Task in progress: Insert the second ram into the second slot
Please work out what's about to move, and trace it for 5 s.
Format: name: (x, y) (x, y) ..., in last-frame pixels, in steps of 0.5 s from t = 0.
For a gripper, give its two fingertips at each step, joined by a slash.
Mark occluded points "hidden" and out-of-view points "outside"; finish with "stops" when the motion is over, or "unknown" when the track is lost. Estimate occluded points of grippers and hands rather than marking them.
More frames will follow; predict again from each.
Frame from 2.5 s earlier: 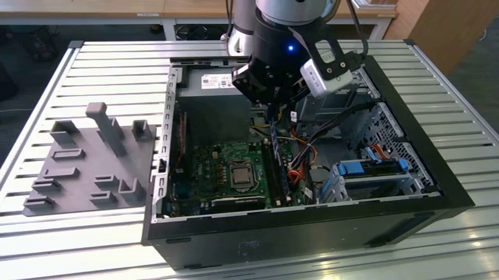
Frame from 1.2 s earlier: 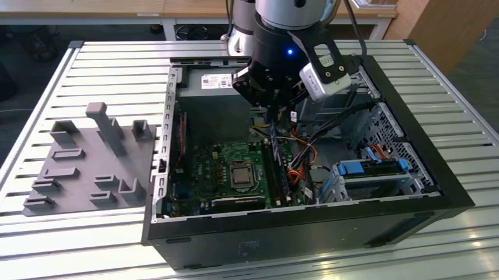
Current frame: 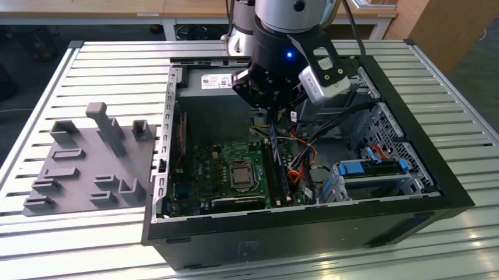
RAM stick: (274, 144) (274, 144) (273, 145) (273, 145) (273, 147) (273, 149) (272, 150) (274, 151) stops
gripper: (273, 121)/(271, 121) (273, 121)/(271, 121) (273, 122)/(271, 122) (273, 123)/(271, 123) (272, 124)/(270, 124) (272, 127)/(269, 127) (271, 129)/(268, 129) (273, 131)/(271, 131) (273, 133)/(271, 133) stops

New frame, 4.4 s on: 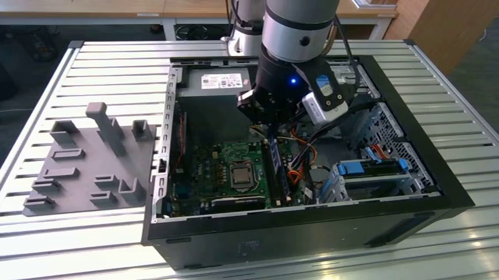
gripper: (273, 135)/(271, 135) (272, 135)/(270, 135) (272, 136)/(270, 136) (272, 136)/(270, 136) (272, 137)/(270, 137) (272, 137)/(270, 138) (272, 139)/(270, 139) (272, 139)/(270, 139) (271, 140)/(269, 140) (270, 143)/(268, 143) (269, 145)/(267, 145)

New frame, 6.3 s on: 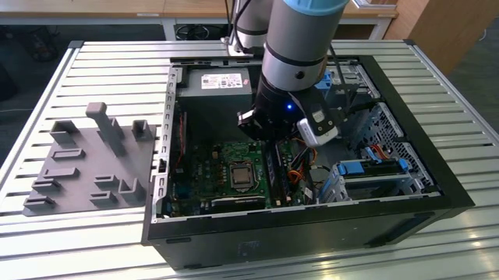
gripper: (270, 149)/(268, 149) (270, 153)/(268, 153) (271, 154)/(269, 154) (271, 156)/(270, 156) (272, 157)/(270, 157) stops

